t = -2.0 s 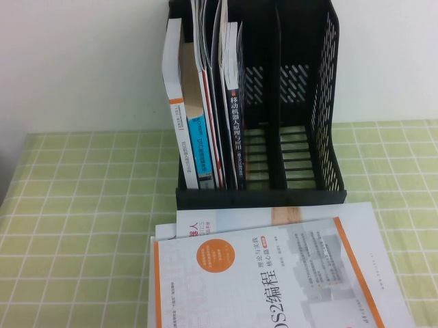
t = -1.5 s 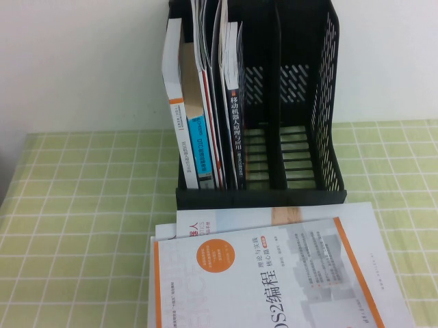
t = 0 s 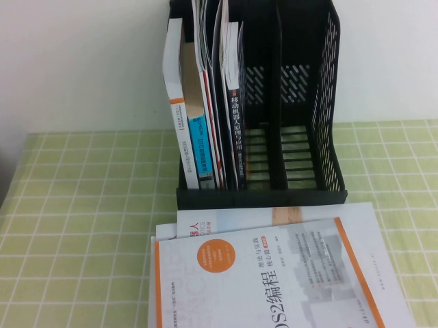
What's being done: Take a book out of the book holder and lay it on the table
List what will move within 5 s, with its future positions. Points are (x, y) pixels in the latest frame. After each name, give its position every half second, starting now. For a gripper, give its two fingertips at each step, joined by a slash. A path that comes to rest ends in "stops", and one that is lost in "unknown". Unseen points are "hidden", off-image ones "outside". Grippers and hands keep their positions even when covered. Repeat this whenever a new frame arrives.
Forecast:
dark-covered robotics book: (237, 104) (237, 104) (237, 104) (237, 104) (237, 104) (237, 104) (237, 104) (237, 104) (247, 104) (244, 107) (254, 69)
robot's left gripper: outside outside (71, 151)/(71, 151) (106, 98)/(106, 98) (210, 19)/(210, 19) (249, 47)/(249, 47) (225, 40)/(225, 40) (225, 39)/(225, 39) (225, 39)/(225, 39) (224, 37)/(224, 37) (225, 35)/(225, 35)
robot's right gripper: outside (427, 102)/(427, 102) outside outside (348, 159)/(348, 159) (332, 155)/(332, 155) (276, 136)/(284, 129) (232, 114)/(248, 102) (231, 105)/(252, 93) (222, 115)/(242, 104) (237, 92)/(244, 88)

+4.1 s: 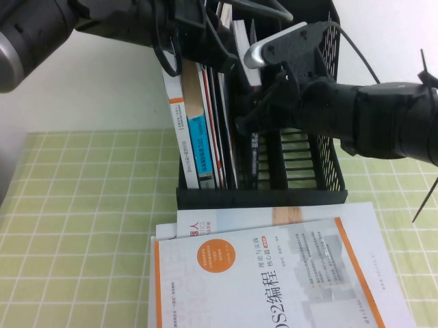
dark-covered robotics book: (250, 104) (242, 107) (257, 59) (263, 19) (277, 85) hidden (277, 281) (276, 276) (277, 278) stops
robot's left gripper: (225, 38)/(225, 38) (224, 37)/(224, 37) (227, 32)/(227, 32) outside outside outside outside outside outside (22, 291)/(22, 291) (65, 316)/(65, 316)
robot's right gripper: (236, 105)/(258, 94) (222, 116)/(239, 107) (240, 68)/(248, 64) outside (263, 117)/(261, 98) (265, 219)/(265, 203) (255, 260)/(254, 248) (256, 294)/(256, 280) outside/(244, 312) (313, 274)/(313, 272) outside

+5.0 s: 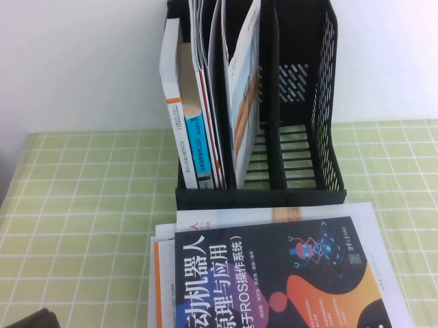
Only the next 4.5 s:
robot's left gripper: (65, 316)/(65, 316) (66, 316)/(66, 316) (62, 327)/(62, 327) outside outside stops

